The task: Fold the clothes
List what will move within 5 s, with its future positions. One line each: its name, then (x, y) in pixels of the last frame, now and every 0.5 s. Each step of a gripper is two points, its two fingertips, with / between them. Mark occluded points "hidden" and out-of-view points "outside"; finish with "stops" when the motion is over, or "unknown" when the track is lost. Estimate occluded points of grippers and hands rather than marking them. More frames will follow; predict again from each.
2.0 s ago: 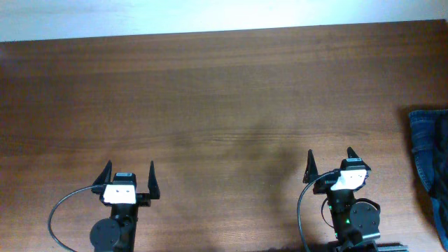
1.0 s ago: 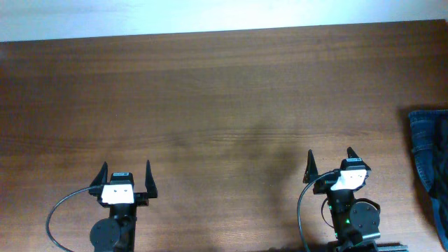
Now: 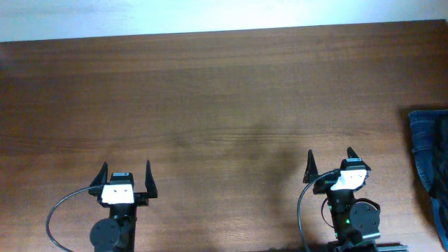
robot's right gripper: (312, 151)/(349, 149) (312, 151)/(349, 149) (312, 151)/(349, 149) (311, 151)/(347, 149) (322, 155)/(359, 156) (353, 142)/(395, 155) (387, 109)/(433, 129) outside outside outside outside

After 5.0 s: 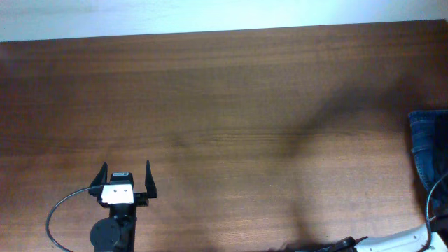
dark T-shirt: hidden hidden hidden hidden (392, 76) (295, 74) (271, 100) (284, 105) (292, 109) (298, 113) (272, 120)
robot's right gripper: outside outside outside outside (426, 57)/(427, 57) (317, 56)/(318, 56) (268, 67)/(268, 67) (309, 77)/(309, 77) (369, 73)/(370, 73) (314, 68)/(314, 68) (212, 105)/(233, 91)

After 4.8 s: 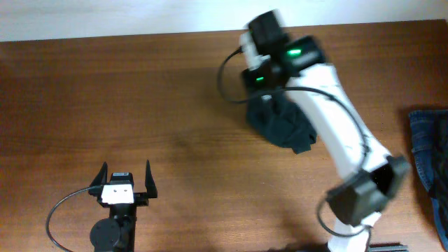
dark T-shirt: (281, 119) (258, 120) stops
robot's left gripper: (109, 163)/(147, 162) (108, 163)/(147, 162) (124, 156)/(162, 163) (141, 146)/(175, 160) (196, 119)/(222, 134) (227, 106)/(251, 126) (221, 111)/(250, 124) (225, 111)/(254, 119) (231, 116)/(258, 125) (229, 117)/(257, 122) (237, 118)/(252, 120)
robot's right gripper: (248, 87)/(256, 83) (222, 100)/(249, 86) (293, 88)/(322, 88) (298, 111)/(313, 111) (296, 127)/(298, 127) (300, 137)/(300, 137) (302, 136)/(305, 137) (297, 134)/(307, 136) stops

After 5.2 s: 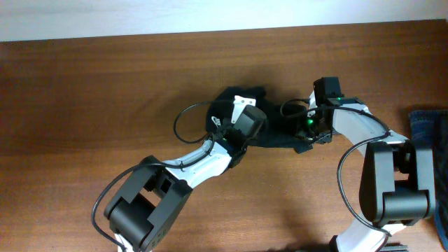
dark T-shirt: (258, 121) (257, 121) (243, 118) (241, 121) (240, 122) (240, 122) (240, 122) (239, 119) (237, 113) (235, 110) (229, 108)
robot's left gripper: (241, 118)/(247, 119) (208, 109)/(208, 109) (160, 85)/(163, 85) (139, 88)/(157, 88) (195, 92)/(212, 104) (205, 94)/(219, 110) (209, 93)/(218, 106) (214, 92)/(215, 94) (207, 60)/(207, 60) (188, 62)/(193, 65) (167, 44)/(194, 59)
robot's right gripper: (295, 133)/(307, 136) (303, 136)/(303, 136) stops

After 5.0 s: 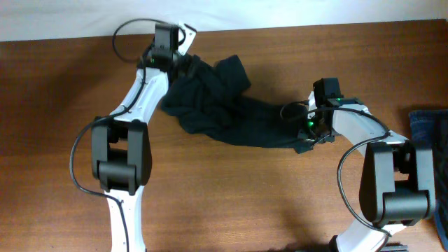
dark T-shirt: (229, 108) (229, 109) (229, 109) (229, 109) (229, 109) (229, 109) (229, 109) (232, 110) (236, 112) (239, 113) (239, 115)
robot's left gripper: (167, 44)/(194, 59) (190, 88)/(218, 101) (195, 107)/(221, 119) (212, 107)/(237, 123) (210, 111)/(232, 127) (213, 112)/(230, 125) (221, 119)/(222, 120) (209, 128)/(210, 128) (202, 150)/(202, 150) (198, 160)/(198, 160) (190, 173)/(191, 173)
robot's right gripper: (301, 136)/(308, 137) (298, 136)/(310, 137) (298, 136)/(310, 137) (298, 135)/(310, 137) (298, 135)/(310, 137) (298, 135)/(310, 137) (298, 135)/(310, 137) (298, 136)/(311, 137) (301, 136)/(314, 137) (311, 131)/(324, 132) (311, 126)/(326, 126)

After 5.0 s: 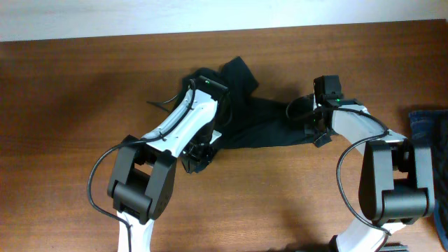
dark T-shirt: (239, 115) (236, 124) (234, 128) (234, 129) (234, 130) (234, 130) (234, 130) (233, 129) (232, 128) (226, 124) (219, 120)
robot's left gripper: (190, 173)/(191, 173) (181, 195)/(181, 195) (174, 199)/(184, 203) (189, 168)/(204, 175) (204, 109)/(226, 118) (212, 84)/(223, 88) (221, 73)/(228, 77) (221, 80)/(228, 84) (214, 73)/(221, 77) (182, 66)/(190, 69) (166, 58)/(184, 62)
robot's right gripper: (311, 126)/(326, 126) (316, 126)/(331, 126) (313, 126)/(334, 126) (310, 132)/(341, 132) (301, 119)/(333, 121) (299, 117)/(329, 119) stops

